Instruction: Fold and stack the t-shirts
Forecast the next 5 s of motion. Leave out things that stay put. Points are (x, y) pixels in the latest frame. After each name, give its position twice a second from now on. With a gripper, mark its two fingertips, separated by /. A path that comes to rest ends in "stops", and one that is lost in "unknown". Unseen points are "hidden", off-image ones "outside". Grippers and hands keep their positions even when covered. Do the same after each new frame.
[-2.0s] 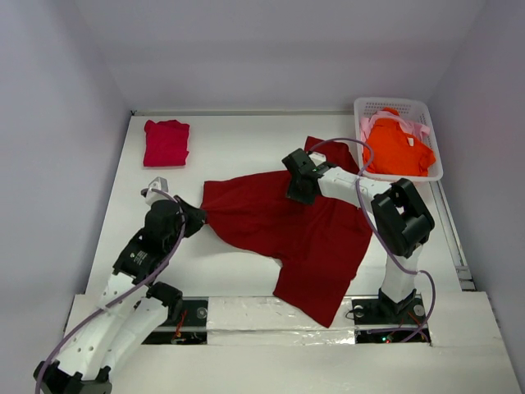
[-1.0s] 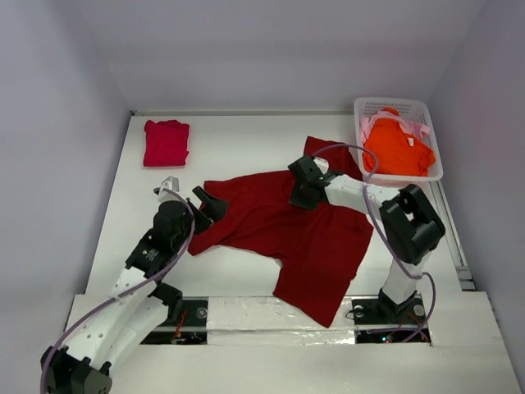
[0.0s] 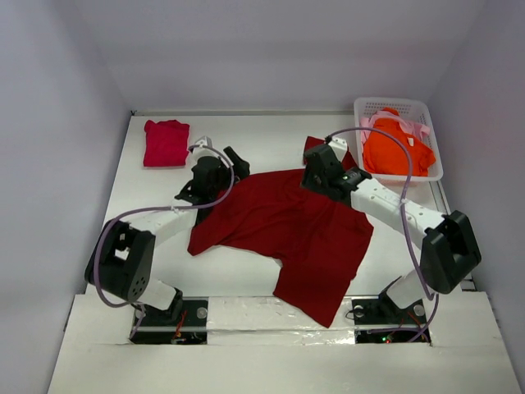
robot's left gripper: (225, 175)/(248, 164) (219, 179)/(241, 166) (200, 180)/(221, 164) (202, 188)/(223, 173) (213, 180)/(215, 179) (215, 178)/(216, 178) (213, 175)/(213, 174) (210, 173)/(211, 173) (206, 169)/(207, 168) (199, 164)/(200, 164) (190, 172)/(191, 171)
robot's right gripper: (305, 180)/(318, 183) (310, 177)/(324, 181) (310, 177)/(324, 181) (311, 178)/(324, 182) (310, 182)/(323, 186) (319, 180)/(331, 184) (321, 158)/(330, 161) (322, 147)/(332, 149) (331, 146)/(340, 148) stops

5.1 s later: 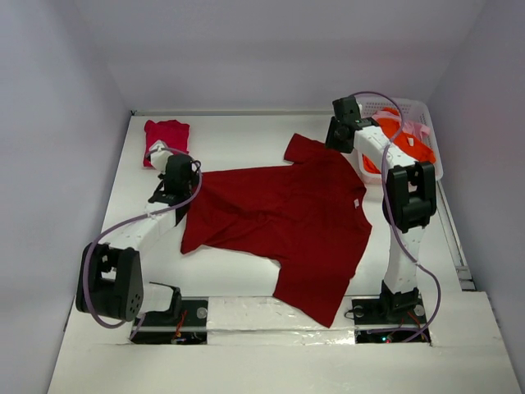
robot's left gripper: (189, 172)/(190, 171) (190, 173)/(191, 172) (191, 173)/(193, 172) (193, 173)/(193, 172) (193, 171)/(194, 171) (194, 171)/(195, 171) (193, 179)/(194, 179) (196, 194)/(197, 193) (198, 198)/(199, 197) (188, 195)/(209, 179) (186, 196)/(209, 180)
robot's right gripper: (331, 147)/(340, 149) (321, 135)/(333, 137) (320, 141)/(332, 141) (320, 144)/(331, 145) (315, 153)/(326, 155) (316, 166)/(327, 168) (317, 174)/(328, 177) (317, 190)/(329, 193) (315, 195)/(326, 197) (323, 163)/(336, 165) (317, 146)/(331, 148)

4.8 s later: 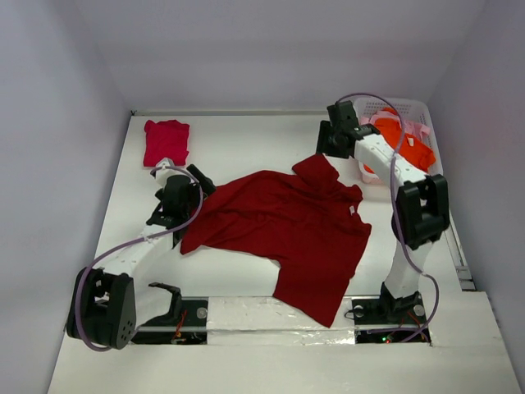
robot's left gripper: (187, 196)/(210, 180) (186, 190)/(209, 174) (191, 185)/(213, 170) (185, 186)/(207, 170) (183, 192)/(205, 176) (192, 190)/(205, 180) (199, 182)/(200, 181) (195, 164)/(196, 163) (193, 163)/(194, 162) (190, 161)/(191, 161) (188, 159)/(190, 158)

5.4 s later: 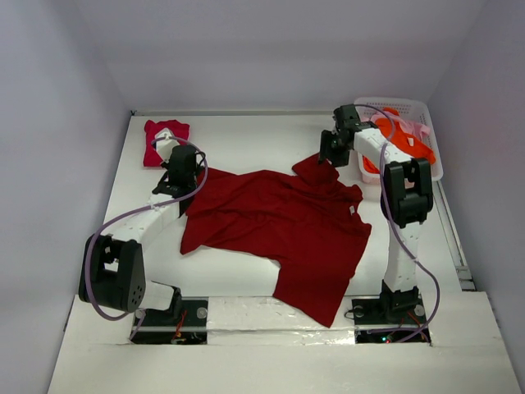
robot's right gripper: (317, 164)/(329, 167) (312, 165)/(324, 169) (318, 166)/(329, 169) (320, 168)/(331, 171) (323, 168)/(334, 171) (325, 167)/(336, 171) (325, 168)/(336, 171) (323, 170)/(332, 173) (326, 173)/(326, 173) (329, 157)/(329, 157) (336, 138)/(336, 138)

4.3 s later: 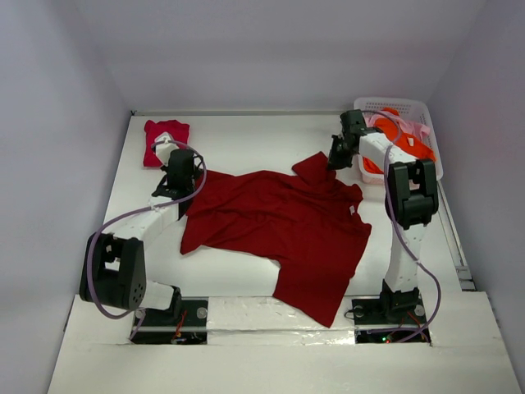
dark red t-shirt: (286, 227) (286, 225) (286, 223) (286, 223) (286, 229) (286, 233) (287, 231) (284, 222) (282, 214) (280, 208) (279, 203)
robot's left gripper: (189, 165)/(190, 165) (184, 159)/(185, 158) (174, 157)/(175, 156) (165, 158)/(166, 157) (157, 165)/(158, 164) (162, 168)/(163, 168) (184, 157)/(185, 157) (180, 131)/(181, 130) (173, 130)/(174, 129) (167, 128)/(168, 127) (160, 124)/(161, 123)
robot's right gripper: (327, 169)/(327, 169) (335, 137)/(335, 137) (339, 148)/(339, 148) (351, 149)/(351, 149) (361, 164)/(361, 164) (358, 186)/(358, 186) (356, 165)/(356, 165) (344, 139)/(344, 139) (342, 126)/(342, 126) (345, 123)/(345, 123) (354, 113)/(354, 113)

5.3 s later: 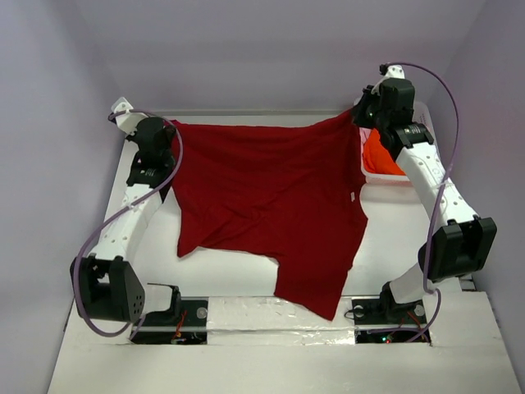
dark red t-shirt: (276, 200) (266, 189) (263, 188) (264, 197) (272, 218) (366, 248) (435, 283) (404, 244) (375, 209) (373, 192) (374, 188)
robot's left gripper: (153, 122)/(154, 121) (124, 118)/(125, 117) (104, 124)/(105, 123) (62, 146)/(63, 145) (58, 157)/(59, 156) (47, 170)/(48, 169) (57, 172)/(59, 171) (114, 139)/(116, 138) (225, 122)/(238, 125) (275, 154)/(282, 154) (304, 186)/(308, 184)
robot's right gripper: (353, 109)/(353, 109) (373, 99)/(373, 99) (400, 105)/(400, 105) (439, 135)/(439, 135) (449, 151)/(449, 151) (485, 174)/(485, 174) outside (432, 132)/(432, 132) (406, 103)/(406, 103) (413, 79)/(413, 79) (419, 70)/(419, 70)

